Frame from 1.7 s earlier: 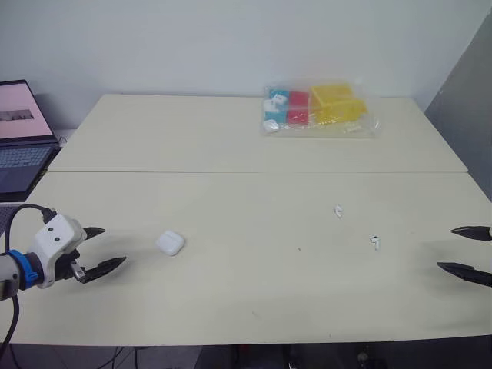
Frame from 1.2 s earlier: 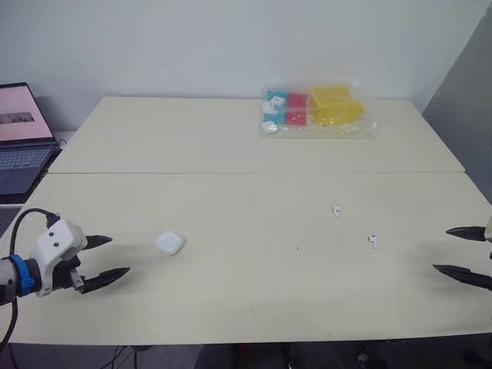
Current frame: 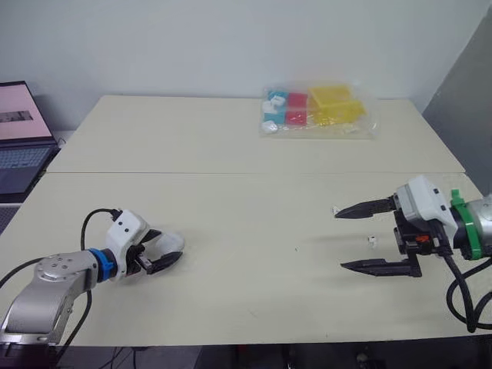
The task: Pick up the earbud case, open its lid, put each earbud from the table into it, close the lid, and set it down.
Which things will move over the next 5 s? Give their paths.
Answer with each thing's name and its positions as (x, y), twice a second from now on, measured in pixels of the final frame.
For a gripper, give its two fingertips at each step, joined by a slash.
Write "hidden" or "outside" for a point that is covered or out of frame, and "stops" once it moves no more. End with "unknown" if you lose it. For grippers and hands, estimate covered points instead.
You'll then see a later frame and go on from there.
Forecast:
white earbud case: (170, 243) (170, 241) (170, 241) (235, 231) (281, 226) (292, 230) (295, 229) (296, 228) (301, 231) (317, 239) (324, 240)
left gripper: (162, 232)/(183, 253) (163, 231)/(182, 251) (165, 231)/(181, 250) (234, 217)/(243, 245) (283, 211)/(286, 244) (297, 214)/(296, 248) (299, 214)/(298, 247) (298, 212)/(296, 247) (289, 215)/(286, 255) (292, 226)/(290, 267) (305, 220)/(312, 257)
right gripper: (334, 216)/(341, 264) (331, 218)/(337, 267) (327, 219)/(334, 270) (330, 213)/(326, 256) (326, 218)/(313, 247) (311, 231)/(294, 245) (301, 231)/(286, 241) (299, 233)/(289, 241) (303, 235)/(294, 245) (322, 238)/(316, 254) (329, 235)/(326, 251)

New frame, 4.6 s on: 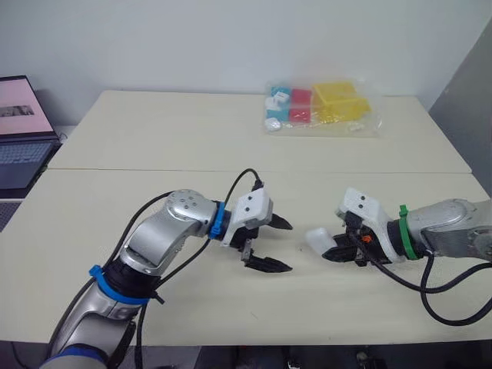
white earbud case: (321, 241) (325, 239) (323, 243) (320, 242) (315, 234) (311, 226) (304, 211) (308, 205) (309, 206) (310, 214) (307, 208)
left gripper: (293, 228)/(292, 269) (307, 218)/(317, 254) (314, 221)/(321, 258) (317, 231)/(321, 250) (313, 225)/(317, 242) (308, 219)/(312, 233) (302, 205)/(307, 218) (306, 200)/(311, 212) (307, 200)/(311, 213) (307, 210)/(311, 223) (304, 207)/(308, 219)
right gripper: (327, 239)/(321, 256) (330, 234)/(327, 250) (327, 237)/(325, 254) (325, 236)/(323, 253) (335, 220)/(333, 248) (344, 204)/(344, 243) (334, 178)/(331, 224) (318, 170)/(314, 214) (316, 171)/(312, 212) (316, 168)/(312, 210) (324, 172)/(319, 215)

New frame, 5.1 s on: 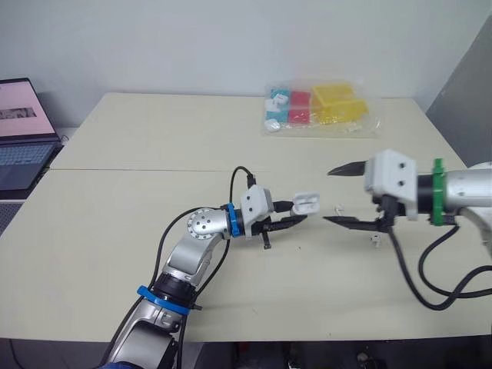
white earbud case: (306, 204) (284, 194) (290, 203) (290, 203) (289, 203) (286, 206) (278, 211) (278, 211) (280, 212) (284, 215) (285, 218)
white earbud: (375, 242) (375, 242) hidden hidden hidden (376, 239) (386, 264) stops
left gripper: (303, 204)/(307, 216) (282, 194)/(289, 204) (287, 203)/(294, 213) (287, 203)/(294, 213) (286, 203)/(293, 213) (283, 206)/(290, 216) (275, 211)/(282, 221) (275, 211)/(282, 222) (277, 212)/(284, 222) (282, 214)/(288, 224) (283, 217)/(289, 227)
right gripper: (327, 174)/(322, 218) (385, 201)/(363, 228) (387, 216)/(364, 235) (379, 229)/(367, 241) (373, 237)/(368, 244) (373, 235)/(369, 242) (380, 258)/(383, 271) (377, 247)/(385, 275) (378, 240)/(386, 276) (381, 243)/(384, 273) (381, 251)/(381, 266)

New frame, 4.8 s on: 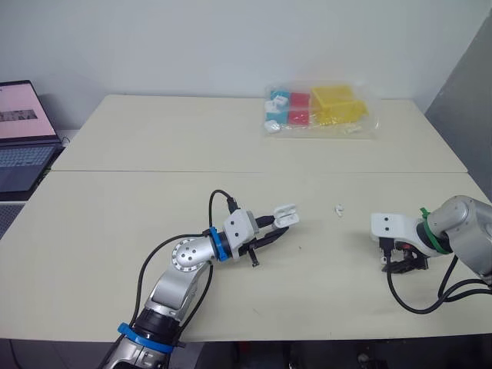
white earbud case: (285, 218) (285, 218) (290, 211) (298, 193) (296, 184) (296, 184) (296, 184) (295, 186) (291, 192) (288, 196) (287, 197)
white earbud: (388, 262) (386, 260) (360, 211) (319, 159) (301, 171) (302, 178) (303, 182) (302, 186) (298, 191) (296, 195) (295, 197)
left gripper: (283, 217)/(289, 227) (283, 218)/(289, 228) (287, 211)/(294, 221) (294, 194)/(301, 203) (293, 186)/(301, 194) (293, 186)/(301, 194) (293, 186)/(301, 194) (291, 188)/(299, 197) (288, 193)/(296, 202) (285, 197)/(293, 206) (284, 198)/(292, 208)
right gripper: (381, 248)/(382, 270) (381, 255)/(380, 261) (352, 205)/(351, 216) (318, 151)/(311, 161) (301, 163)/(294, 172) (304, 168)/(295, 178) (310, 169)/(295, 184) (320, 173)/(301, 191) (336, 184)/(319, 201) (349, 194)/(332, 209) (348, 202)/(333, 216)

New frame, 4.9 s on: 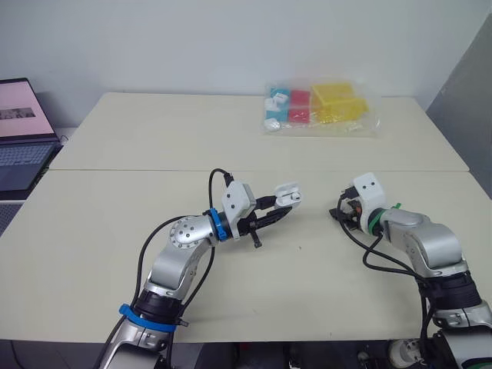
white earbud case: (288, 196) (285, 201) (283, 206) (282, 207) (281, 207) (284, 208) (289, 208) (290, 208) (290, 208) (297, 198) (301, 191)
white earbud: (295, 196) (293, 201) (291, 205) (289, 206) (289, 206) (292, 208) (297, 208) (298, 208) (298, 208) (305, 198) (308, 190)
white earbud: hidden hidden (376, 264) (379, 264) (382, 264) (382, 264) (382, 264) hidden (377, 251) (321, 186) (302, 161)
left gripper: (284, 197)/(292, 207) (283, 201)/(290, 211) (281, 206)/(289, 216) (279, 207)/(287, 217) (278, 207)/(286, 217) (282, 208)/(290, 218) (287, 209)/(294, 219) (288, 208)/(296, 218) (288, 208)/(295, 218) (294, 199)/(302, 208) (297, 191)/(305, 200)
right gripper: (345, 196)/(329, 211) (357, 225)/(349, 237) (369, 254)/(368, 264) (371, 252)/(374, 272) (375, 244)/(376, 271) (381, 244)/(380, 271) (380, 249)/(382, 274) (378, 254)/(379, 268) (374, 246)/(374, 254) (316, 180)/(313, 191) (301, 154)/(294, 163)

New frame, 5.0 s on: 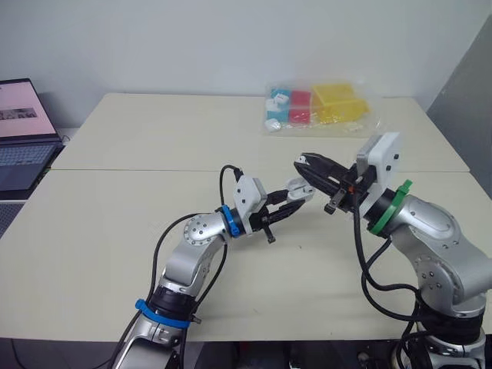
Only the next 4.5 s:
white earbud case: (301, 191) (299, 190) (297, 189) (295, 188) (295, 188) (295, 189) (300, 193) (304, 200) (302, 204) (308, 224)
white earbud: (302, 161) (297, 170) (293, 179) (289, 186) (290, 190) (291, 191) (296, 196) hidden hidden hidden
left gripper: (297, 191)/(305, 200) (295, 191)/(303, 200) (293, 190)/(301, 199) (292, 190)/(300, 199) (292, 189)/(299, 198) (292, 190)/(300, 199) (297, 194)/(305, 204) (301, 197)/(308, 209) (299, 201)/(306, 211) (306, 221)/(312, 230)
right gripper: (301, 154)/(294, 163) (297, 163)/(290, 172) (293, 172)/(285, 181) (289, 180)/(282, 189) (297, 176)/(275, 202) (308, 153)/(289, 184) (307, 152)/(300, 166) (302, 176)/(301, 179) (304, 188)/(302, 192) (328, 221)/(327, 223)

